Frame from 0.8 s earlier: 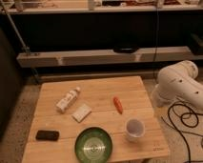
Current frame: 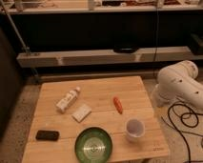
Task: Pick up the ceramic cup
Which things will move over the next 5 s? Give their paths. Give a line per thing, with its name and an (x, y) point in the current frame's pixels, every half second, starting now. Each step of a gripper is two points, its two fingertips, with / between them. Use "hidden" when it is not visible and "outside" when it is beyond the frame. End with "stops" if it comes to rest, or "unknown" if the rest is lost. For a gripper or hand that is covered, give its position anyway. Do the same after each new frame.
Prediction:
white ceramic cup: (135, 130) (135, 130) (135, 130) (135, 130) (135, 130) (135, 130) (135, 130) (135, 130) (135, 131) (134, 128) (131, 123)
robot's right gripper: (156, 115)/(151, 97) (156, 115)/(151, 97) (154, 118)/(148, 99) (149, 125)/(142, 106) (143, 129)/(136, 110) (140, 131)/(133, 112) (138, 131)/(131, 113) (137, 131)/(131, 114) (134, 124)/(130, 114) (131, 120)/(129, 115) (126, 113)/(125, 111)

